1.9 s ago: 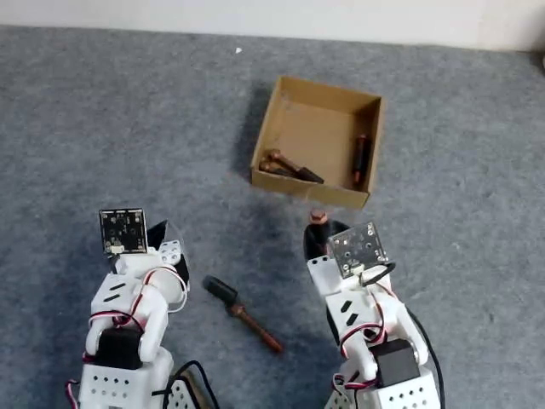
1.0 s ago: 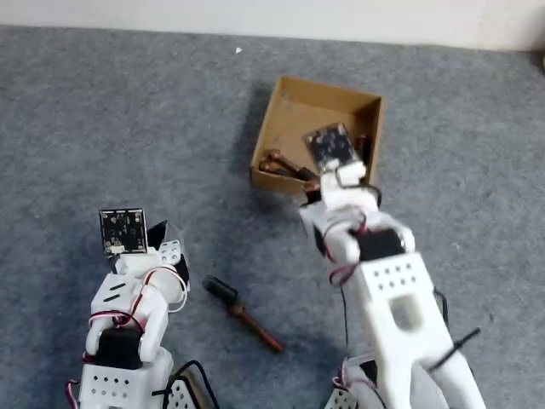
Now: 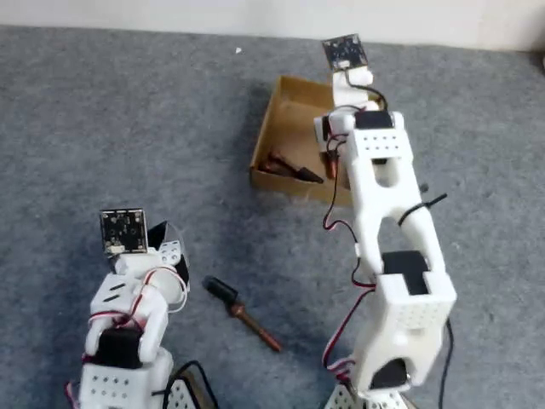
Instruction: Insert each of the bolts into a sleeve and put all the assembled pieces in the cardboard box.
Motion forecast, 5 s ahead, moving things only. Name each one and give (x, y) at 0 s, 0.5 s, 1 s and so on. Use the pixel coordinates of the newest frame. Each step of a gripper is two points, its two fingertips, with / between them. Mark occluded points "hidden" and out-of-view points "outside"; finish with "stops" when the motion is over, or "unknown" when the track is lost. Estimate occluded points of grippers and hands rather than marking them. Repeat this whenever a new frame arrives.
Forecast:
copper bolt with black sleeve: (331, 153) hidden hidden hidden (345, 157) stops
black sleeve: (220, 290) (220, 290) (220, 290) (220, 290) (221, 290) (236, 274) (309, 225) (345, 213) (351, 209) (350, 210) (337, 216)
copper bolt: (255, 328) (255, 328) (255, 328) (255, 328) (256, 328) (260, 325) (263, 324) (263, 324) (263, 324) (260, 311) (252, 280)
left gripper: (165, 222)/(169, 222) (130, 220)/(135, 220) (122, 220)/(126, 220) (120, 220)/(125, 220) (119, 221)/(123, 220) (120, 220)/(124, 220) (161, 242)/(167, 244) (203, 272)/(215, 271) (230, 295)/(248, 289) (244, 296)/(265, 289) (240, 265)/(257, 261)
right gripper: (324, 151)/(344, 148) (303, 160)/(321, 155) (271, 208)/(288, 198) (237, 266)/(254, 249) (217, 300)/(233, 280) (232, 281)/(243, 269) (302, 232)/(317, 226) (336, 219)/(354, 217) (342, 215)/(360, 213) (340, 215)/(359, 213) (328, 222)/(346, 219)

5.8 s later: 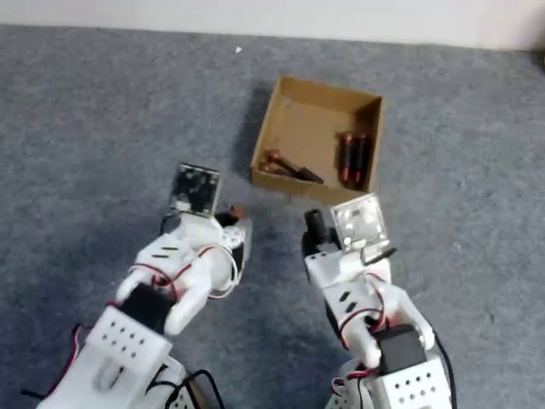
black sleeve: (317, 226) (297, 217) (278, 210) (273, 215) (272, 216) (272, 216) (273, 217) (277, 217) (282, 217) (287, 216) (301, 207)
copper bolt: (239, 231) (244, 190) (249, 174) (252, 175) (249, 177) (253, 189) (254, 192) (263, 198) (275, 205) (286, 212) (302, 205)
left gripper: (232, 215)/(246, 217) (230, 170)/(245, 167) (231, 155)/(247, 151) (234, 156)/(250, 153) (226, 158)/(246, 155) (231, 171)/(253, 168) (233, 174)/(254, 172) (239, 184)/(261, 185) (247, 196)/(271, 201) (256, 208)/(281, 217) (222, 221)/(246, 226)
right gripper: (308, 233)/(326, 228) (288, 223)/(308, 217) (268, 216)/(290, 208) (263, 218)/(285, 210) (262, 219)/(284, 210) (262, 220)/(284, 210) (262, 221)/(284, 211) (267, 219)/(289, 210) (273, 217)/(295, 207) (278, 215)/(301, 205) (290, 202)/(315, 198)

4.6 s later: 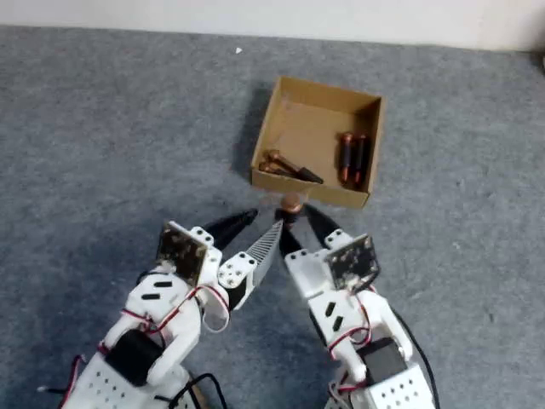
black sleeve: (288, 216) (304, 204) (313, 203) (315, 189) (321, 144) (332, 147) (313, 158) stops
copper bolt: (289, 214) (305, 203) (313, 200) (316, 186) (320, 141) (331, 142) (313, 143) stops
left gripper: (257, 210)/(283, 220) (214, 224)/(237, 228) (182, 226)/(186, 227) (182, 226)/(186, 227) (182, 226)/(186, 227) (182, 226)/(186, 227) (182, 226)/(186, 227) (182, 226)/(186, 227) (182, 226)/(186, 227) (182, 228)/(186, 229) (180, 241)/(184, 242)
right gripper: (279, 215)/(302, 204) (292, 199)/(318, 196) (300, 197)/(324, 197) (301, 187)/(327, 185) (309, 141)/(331, 139) (322, 146)/(341, 142) (332, 190)/(346, 189) (335, 214)/(343, 214) (336, 222)/(346, 222) (334, 277)/(345, 277) (335, 289)/(345, 288)

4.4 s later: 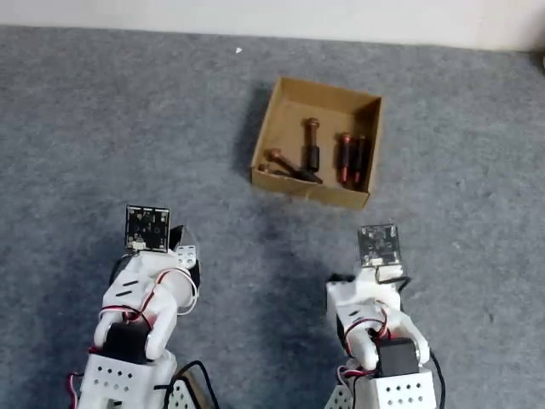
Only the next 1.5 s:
left gripper: (182, 226)/(186, 227) (180, 239)/(184, 239) (176, 278)/(181, 279) (175, 288)/(180, 289)
right gripper: (334, 275)/(345, 274) (335, 287)/(345, 286) stops

